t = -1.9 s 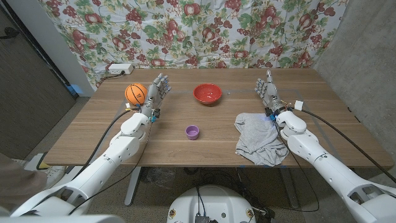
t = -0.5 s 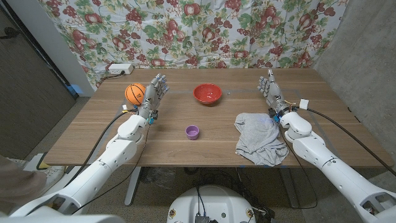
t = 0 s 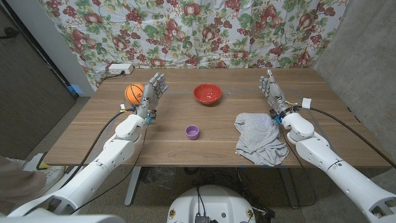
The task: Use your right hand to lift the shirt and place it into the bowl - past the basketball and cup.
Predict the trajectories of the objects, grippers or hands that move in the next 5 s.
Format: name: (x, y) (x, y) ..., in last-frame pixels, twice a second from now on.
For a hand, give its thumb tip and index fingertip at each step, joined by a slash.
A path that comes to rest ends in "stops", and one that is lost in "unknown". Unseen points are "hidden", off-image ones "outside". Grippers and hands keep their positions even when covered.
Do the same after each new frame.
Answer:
right hand: (269, 70)/(262, 77) (266, 71)/(262, 76) (264, 71)/(263, 76) (262, 73)/(264, 76) (261, 76)/(265, 76) (259, 79)/(266, 77) (257, 83)/(266, 78) (254, 88)/(264, 79) (252, 92)/(262, 81) (249, 97)/(260, 84) (249, 100)/(259, 85)

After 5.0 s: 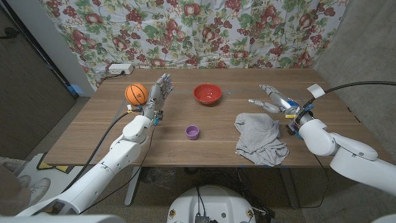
right hand: (249, 100)/(259, 85) (249, 105)/(259, 89) (248, 110)/(257, 92) (246, 114)/(255, 96) (245, 118)/(254, 99) (244, 121)/(254, 103) (243, 122)/(253, 104) (242, 124)/(252, 106) (242, 125)/(251, 107) stops

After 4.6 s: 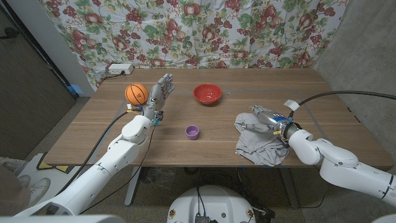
robot's right hand: (245, 116) (245, 118) (245, 119) (245, 121) (245, 122) (245, 123) (245, 123) (245, 123) (246, 123) stops

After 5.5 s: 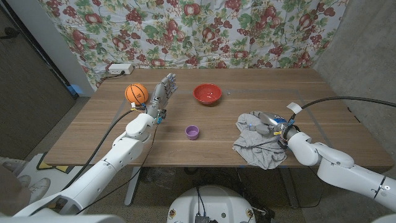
grey shirt: (259, 142) (259, 142) (257, 143) (257, 144) (257, 144) (258, 143) (258, 142) (258, 139) (259, 134) (259, 129) (260, 124)
right hand: (247, 126)/(251, 113) (247, 127)/(251, 114) (248, 127)/(251, 114) (248, 128)/(251, 114) (249, 127)/(251, 113) (249, 125)/(251, 112) (249, 124)/(251, 111) (249, 121)/(251, 107) (250, 117)/(252, 103) (251, 112)/(252, 98) (251, 108)/(252, 93)

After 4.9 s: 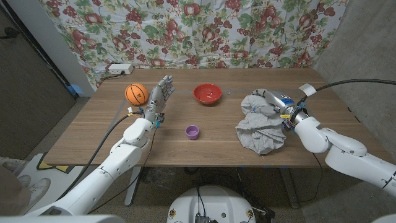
grey shirt: (260, 125) (260, 120) (258, 116) (256, 111) (253, 108) (250, 105) (246, 102) (241, 99) (236, 97) (233, 95) (230, 94)
right hand: (251, 108)/(252, 94) (251, 104)/(252, 90) (248, 99)/(249, 85) (246, 96)/(245, 82) (243, 92)/(243, 78) (239, 90)/(239, 76) (235, 87)/(234, 72) (230, 84)/(230, 69) (226, 82)/(225, 67) (223, 80)/(222, 65) (221, 79)/(220, 64)

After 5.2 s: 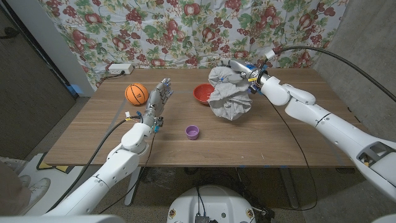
grey shirt: (229, 93) (227, 91) (225, 90) (221, 89) (218, 88) (216, 87) (214, 87) stops
left hand: (166, 79)/(170, 79) (165, 79)/(170, 80) (164, 80)/(168, 81) (163, 81)/(167, 81) (161, 81)/(166, 81) (160, 81)/(164, 81) (158, 82)/(163, 82) stops
right hand: (220, 79)/(219, 64) (217, 77)/(217, 63) (215, 75)/(214, 61) (212, 74)/(211, 59) (209, 73)/(208, 59) (206, 72)/(205, 59) (204, 73)/(204, 60) stops

